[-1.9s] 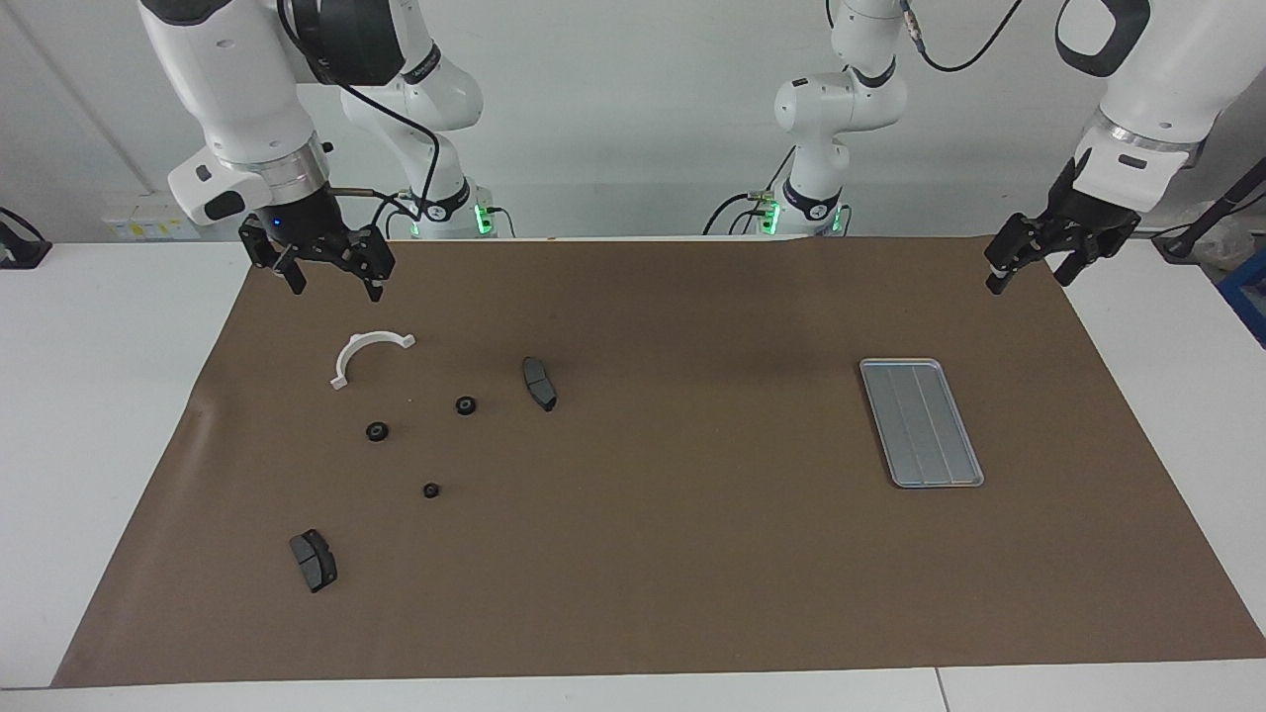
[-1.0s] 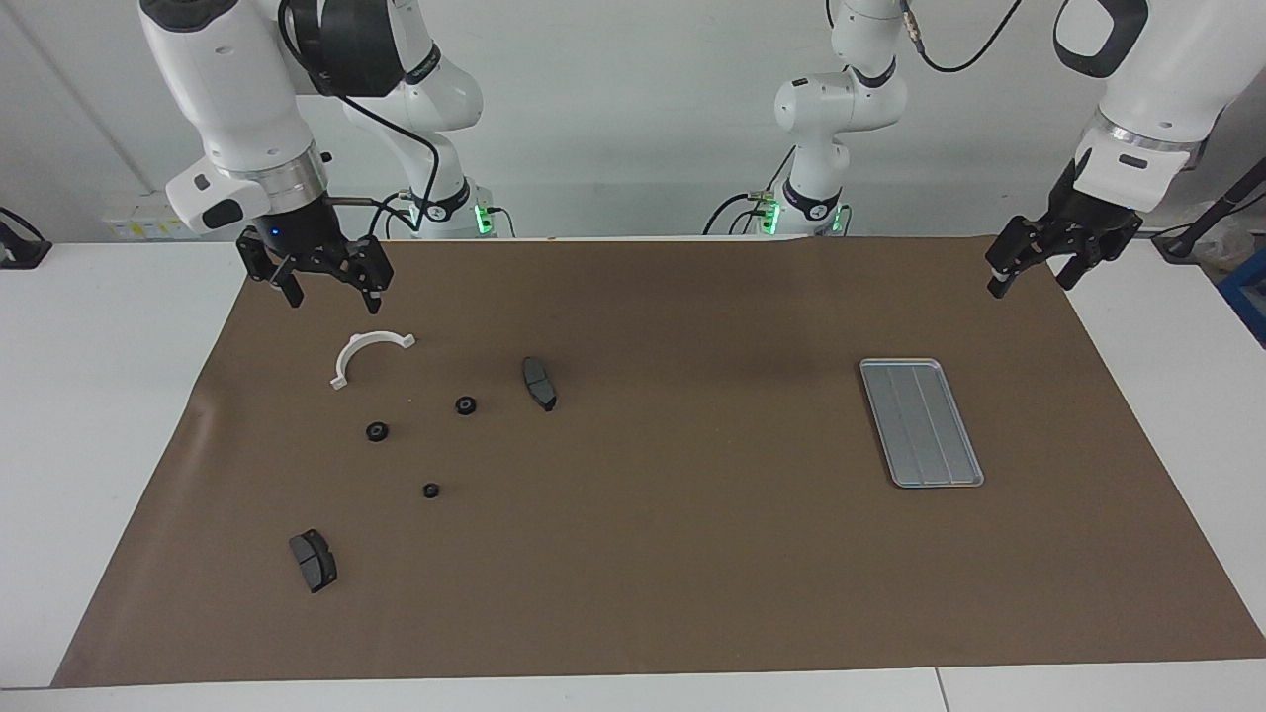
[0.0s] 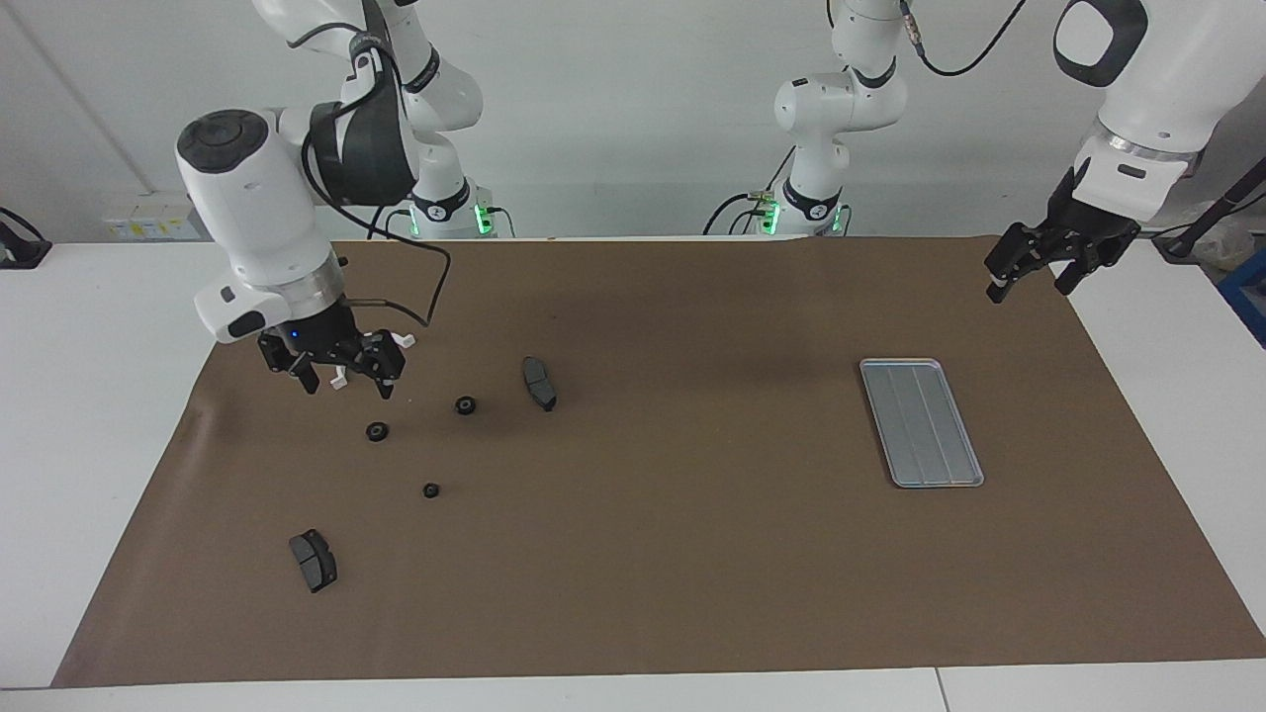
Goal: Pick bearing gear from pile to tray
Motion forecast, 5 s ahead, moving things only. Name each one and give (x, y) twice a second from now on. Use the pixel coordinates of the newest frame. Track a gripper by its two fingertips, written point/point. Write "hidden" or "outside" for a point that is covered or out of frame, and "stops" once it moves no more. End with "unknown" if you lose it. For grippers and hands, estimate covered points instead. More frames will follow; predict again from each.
small black bearing gear: (431, 490) (431, 490) (431, 490) (431, 490) (430, 490) (429, 482) (474, 455) (533, 433) (617, 410) (648, 419) (676, 431)
robot's left gripper: (1001, 296)/(1064, 287) (1000, 294)/(1066, 288) (998, 292)/(1066, 290) (999, 292)/(1067, 290) (999, 292)/(1067, 290) (995, 292)/(1063, 290) (987, 293)/(1056, 291) (977, 294)/(1046, 293) (965, 296)/(1033, 295) (960, 297)/(1028, 296) (955, 298)/(1023, 297)
robot's right gripper: (338, 454)/(403, 458) (380, 483)/(442, 483) (400, 500)/(445, 499) (411, 496)/(451, 496) (417, 497)/(445, 496) (419, 486)/(434, 486) (453, 455)/(468, 455) (540, 431)/(554, 432) (622, 413)/(636, 415) (660, 419)/(674, 421) (670, 431)/(684, 433)

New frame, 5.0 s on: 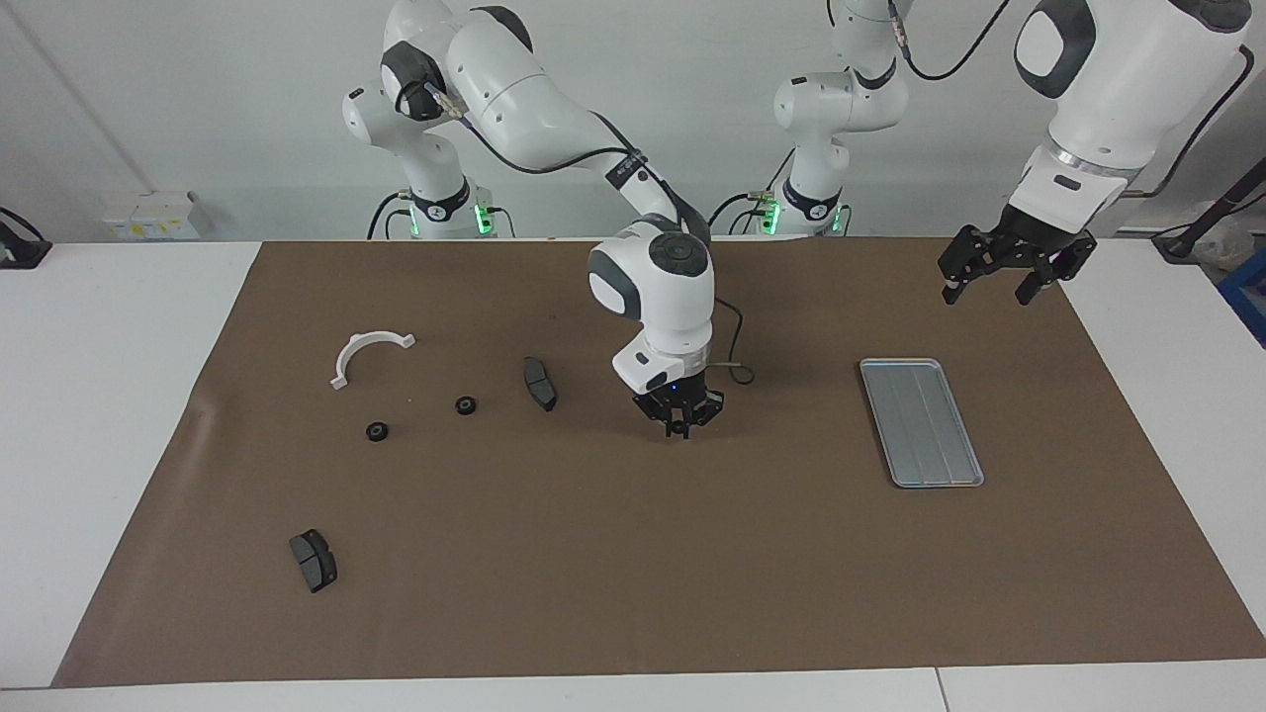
robot's left gripper: (955, 298)/(1023, 297) (954, 298)/(1022, 297) (952, 298)/(1020, 297) (917, 308)/(983, 304) (857, 335)/(921, 327) (777, 382)/(835, 367) (704, 423)/(758, 408) (674, 433)/(726, 421) (653, 428)/(704, 418) (652, 433)/(700, 424) (657, 437)/(693, 431)
robot's right gripper: (670, 432)/(684, 434) (664, 431)/(687, 433) (628, 432)/(683, 440) (509, 413)/(564, 422) (440, 417)/(495, 422) (430, 415)/(482, 419) (443, 409)/(490, 412) (450, 410)/(484, 411) (458, 411)/(477, 411) stops

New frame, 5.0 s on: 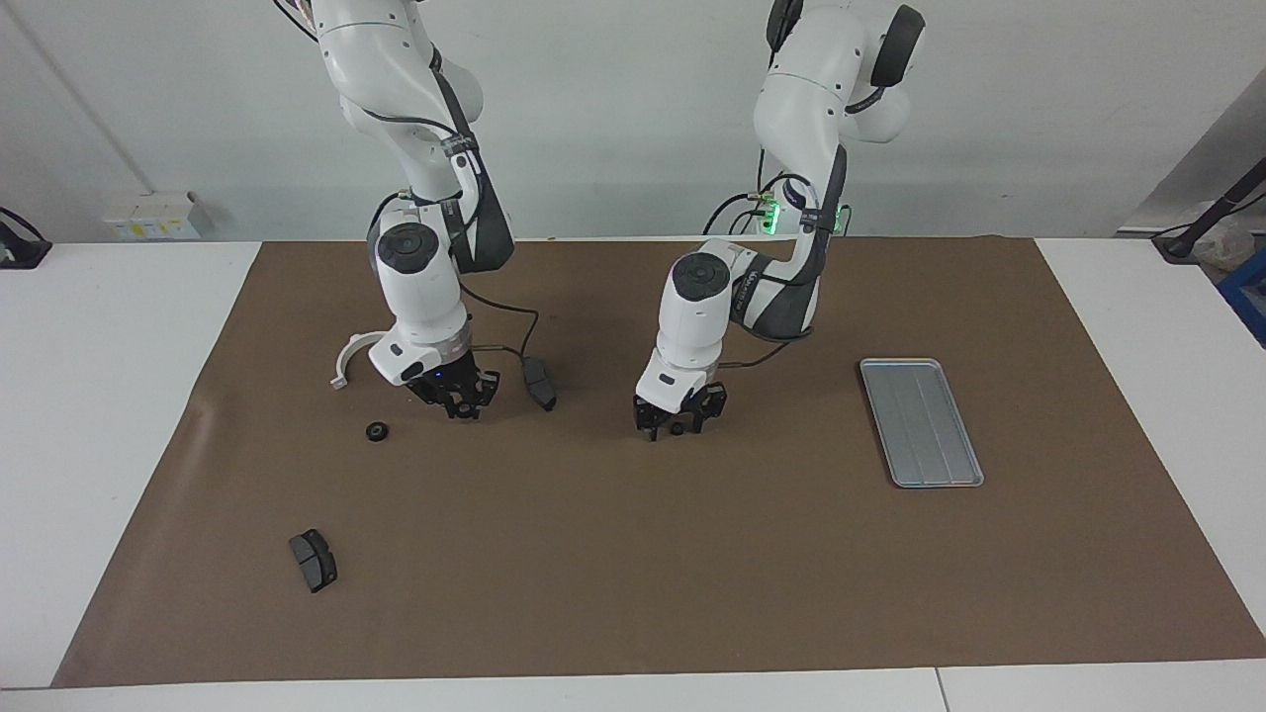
small black bearing gear: (677, 429) (677, 429) (677, 431) (684, 435) (737, 437) (856, 414) (909, 423) (918, 437) stops
black bearing gear: (465, 409) (465, 411) (475, 409) (483, 407) (494, 407) (561, 403) (629, 404) (685, 419) (692, 419) (688, 429) (688, 429)
robot's left gripper: (658, 437)/(693, 431) (665, 438)/(690, 433) (672, 436)/(686, 434) (677, 439)/(690, 436) (750, 435)/(763, 432) (868, 419)/(882, 419) (919, 430)/(933, 431) (914, 439)/(936, 441) (912, 436)/(954, 441) (895, 435)/(936, 437) (810, 430)/(849, 426)
robot's right gripper: (454, 415)/(474, 415) (455, 417)/(475, 417) (464, 415)/(485, 415) (472, 413)/(493, 413) (481, 412)/(502, 412) (550, 408)/(571, 409) (631, 410)/(652, 412) (676, 425)/(697, 427) (686, 426)/(706, 427) (668, 429)/(709, 431) (612, 441)/(670, 448)

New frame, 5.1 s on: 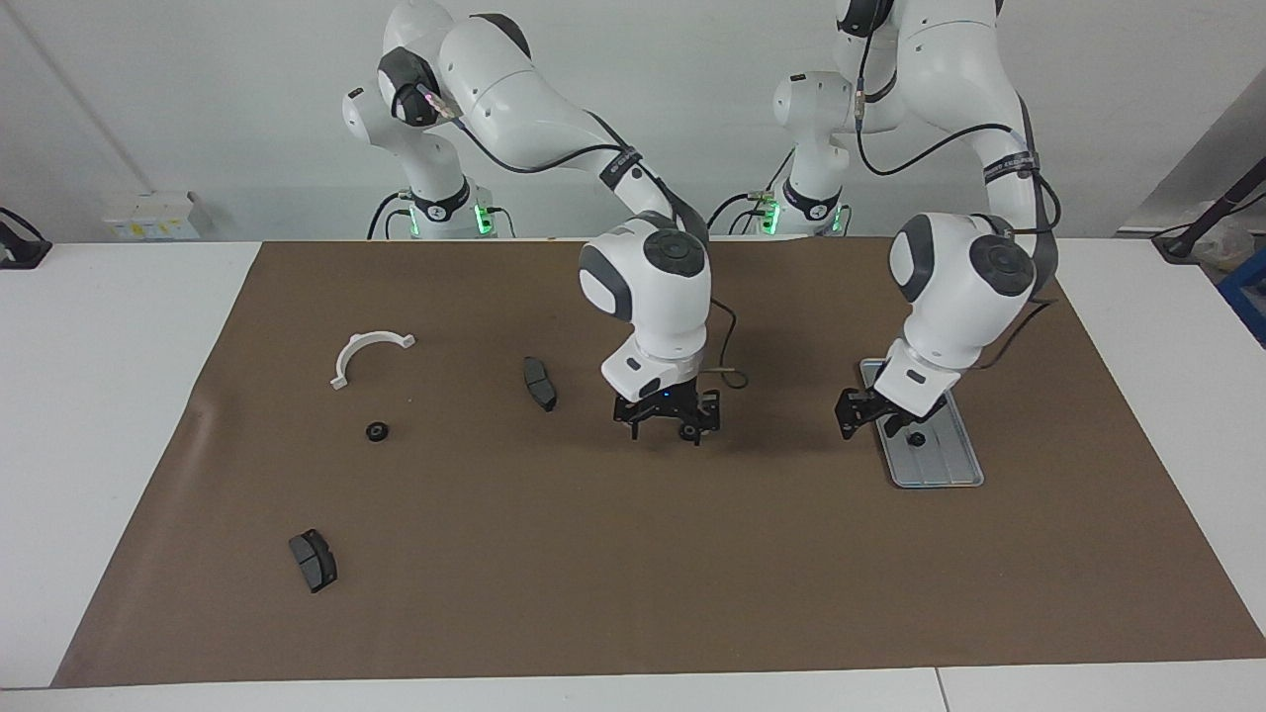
black bearing gear: (688, 429) (688, 429) (688, 429) (688, 430) (687, 432) (686, 432) (772, 434) (864, 427) (904, 419) (936, 413) (938, 415)
black bearing gear: (376, 431) (376, 431) (376, 431) (376, 431) (376, 431) (376, 431) (381, 433) (398, 433) (501, 432) (620, 431) (656, 433)
robot's left gripper: (793, 428)/(832, 423) (720, 430)/(757, 421) (676, 445)/(709, 436) (673, 443)/(705, 435) (679, 440)/(702, 433) (680, 437)/(699, 432) (761, 447)/(781, 441) (901, 425)/(922, 425) (928, 413)/(949, 414) (943, 412)/(963, 415) (930, 409)/(971, 414)
robot's right gripper: (593, 444)/(651, 451) (481, 430)/(540, 435) (385, 431)/(444, 431) (348, 437)/(405, 435) (354, 433)/(409, 431) (360, 436)/(401, 435) (370, 437)/(391, 436) (402, 437)/(423, 436) (513, 427)/(535, 426) (613, 434)/(635, 434) (646, 441)/(666, 442)

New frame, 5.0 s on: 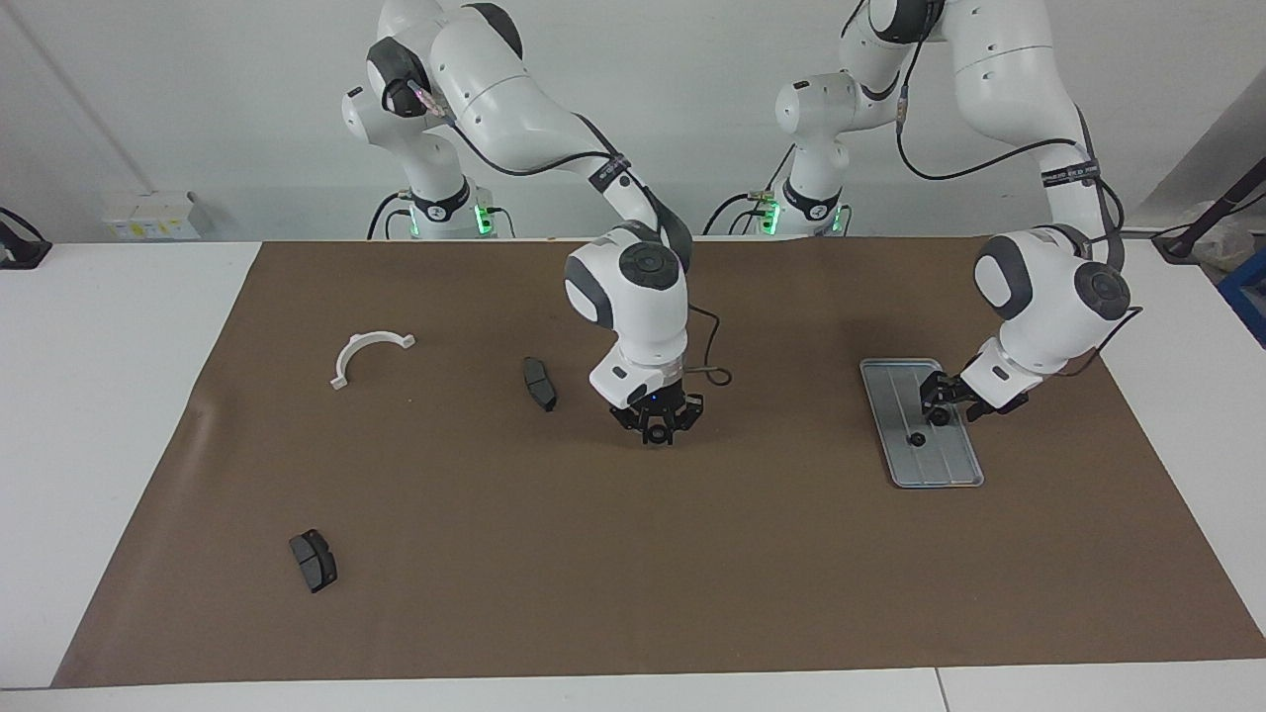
black bearing gear: (657, 433) (659, 431) (659, 431) (659, 431) (659, 431) (659, 431) (659, 431) (653, 433) (661, 434) (723, 439) (834, 409)
robot's left gripper: (929, 409)/(972, 414) (925, 415)/(969, 417) (868, 421)/(912, 419) (789, 419)/(830, 412) (699, 430)/(737, 419) (664, 445)/(700, 434) (644, 441)/(678, 431) (647, 441)/(674, 433) (652, 440)/(670, 435) (714, 449)/(733, 443) (843, 416)/(864, 414)
robot's right gripper: (646, 441)/(667, 442) (649, 436)/(670, 436) (634, 435)/(679, 436) (531, 429)/(591, 437) (384, 385)/(447, 402) (308, 325)/(376, 338) (304, 301)/(373, 311) stops

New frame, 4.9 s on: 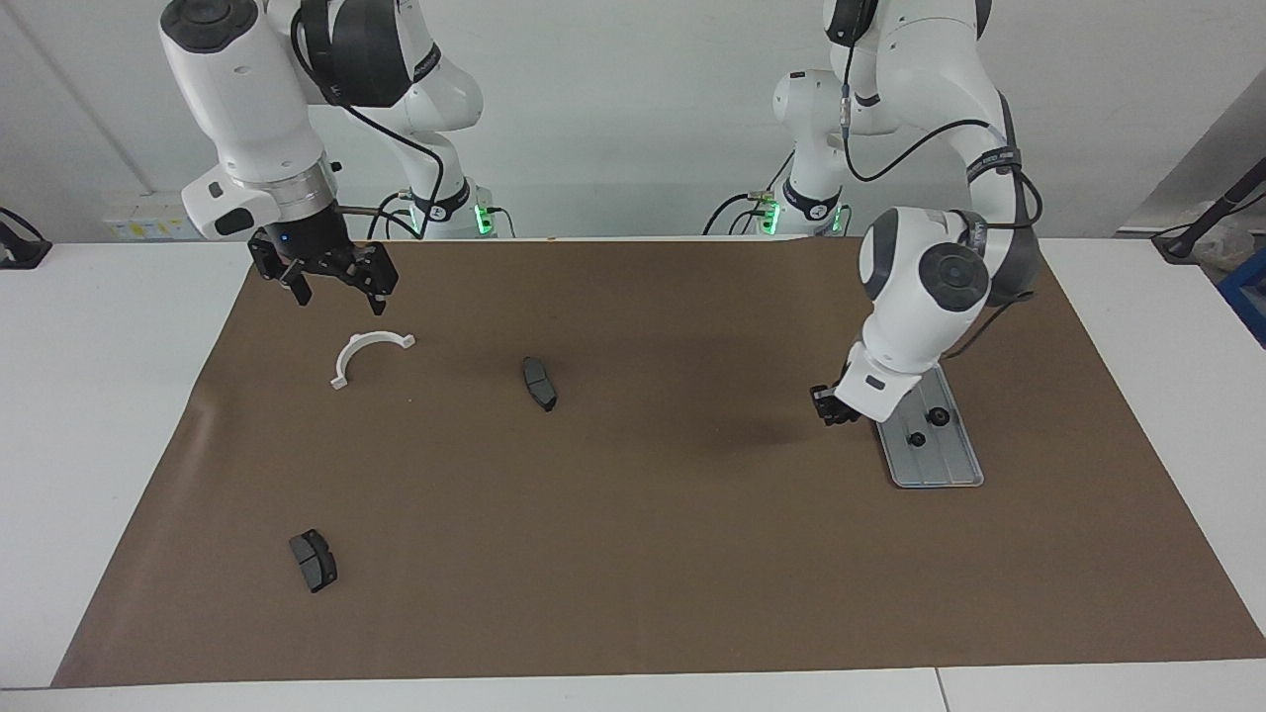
black bearing gear: (829, 411) (874, 391) stops
robot's left gripper: (831, 419)/(852, 416) (893, 392)/(913, 393) (885, 395)/(904, 396) (877, 393)/(915, 396) (924, 381)/(976, 386) (987, 325)/(1051, 329) (1016, 270)/(1086, 274) (1000, 274)/(1070, 279) (999, 276)/(1070, 282) (1034, 275)/(1107, 277) (1035, 289)/(1103, 284)

